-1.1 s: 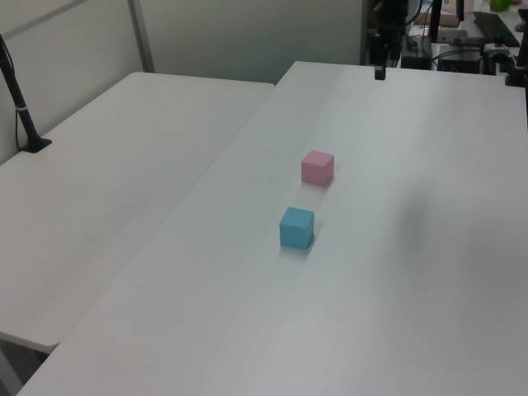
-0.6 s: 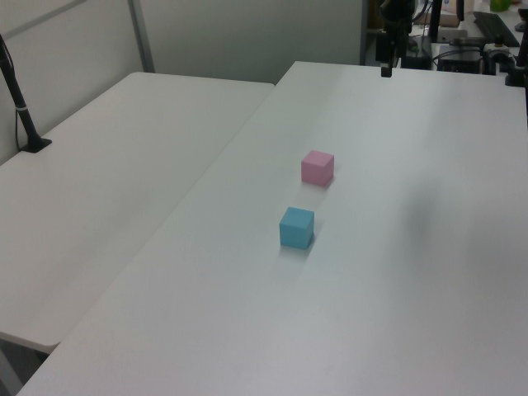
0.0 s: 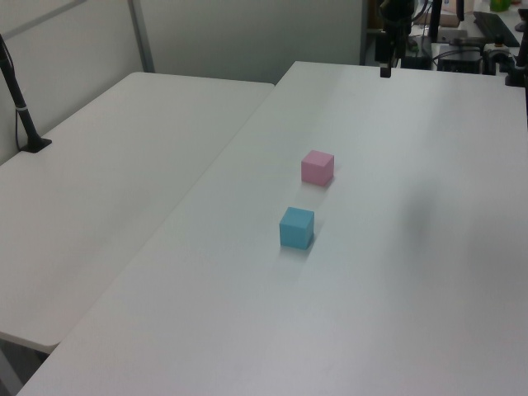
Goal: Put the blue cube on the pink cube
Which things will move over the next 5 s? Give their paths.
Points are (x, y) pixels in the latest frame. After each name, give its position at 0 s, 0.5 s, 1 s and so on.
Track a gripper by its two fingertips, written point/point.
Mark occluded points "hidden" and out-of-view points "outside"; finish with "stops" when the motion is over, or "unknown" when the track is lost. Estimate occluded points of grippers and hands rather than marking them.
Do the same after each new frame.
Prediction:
blue cube: (297, 228) (297, 228) (297, 228) (294, 227) (287, 223) (285, 216) stops
gripper: (399, 59)/(386, 77) (368, 102)/(357, 120) (334, 172)/(320, 194) (317, 207)/(300, 229) (306, 214)/(289, 236) (308, 198)/(291, 220) (296, 185)/(289, 209) (287, 200)/(280, 225) (289, 180)/(283, 203) (289, 183)/(286, 207) (289, 194)/(290, 218)

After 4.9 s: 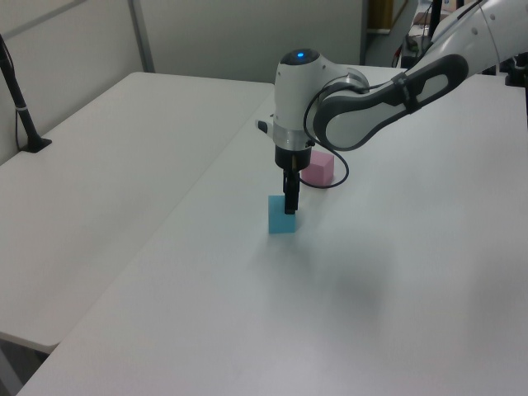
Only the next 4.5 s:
blue cube: (282, 215) (281, 214) (276, 214) (276, 214) (275, 212) (278, 187) (304, 140) (318, 139) (321, 145) (322, 147)
gripper: (289, 192)/(289, 217) (293, 194)/(294, 219) (297, 191)/(299, 213) (288, 193)/(289, 215) (277, 205)/(277, 225) (277, 180)/(272, 194) (315, 135)/(306, 147) (324, 135)/(314, 147) (333, 137)/(315, 154) (345, 96)/(329, 113)

